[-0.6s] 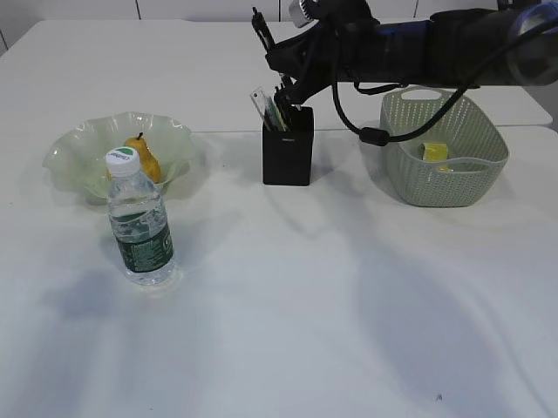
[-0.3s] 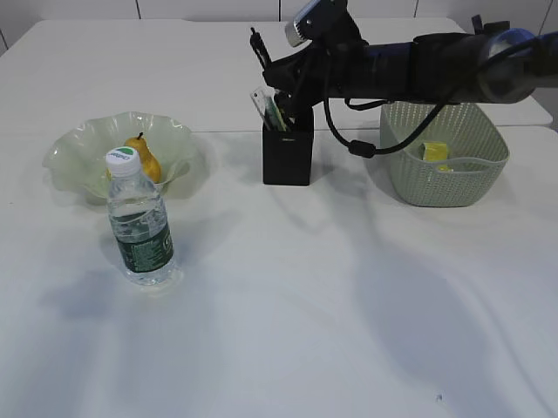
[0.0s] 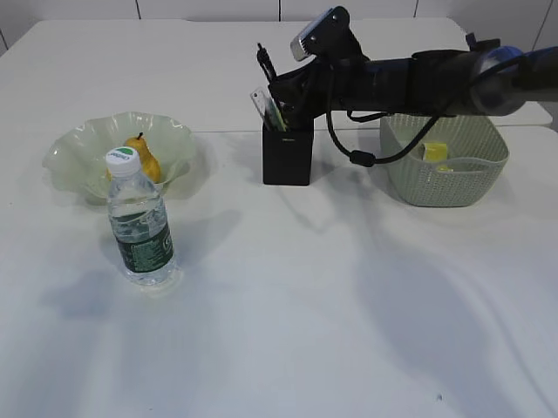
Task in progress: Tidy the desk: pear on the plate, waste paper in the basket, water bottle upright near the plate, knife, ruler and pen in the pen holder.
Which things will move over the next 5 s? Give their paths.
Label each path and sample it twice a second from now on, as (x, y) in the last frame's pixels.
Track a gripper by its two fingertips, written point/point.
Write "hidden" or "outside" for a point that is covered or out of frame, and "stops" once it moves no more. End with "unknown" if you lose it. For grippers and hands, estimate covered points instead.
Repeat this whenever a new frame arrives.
black pen: (276, 86) (277, 109) (278, 131) (279, 144) stops
robot's right gripper: (279, 89)/(282, 85) (277, 100)/(281, 96) (272, 105)/(286, 95) (272, 81)/(289, 75) (291, 76)/(308, 71) (371, 48)/(394, 41) (511, 78)/(543, 65) outside outside outside outside

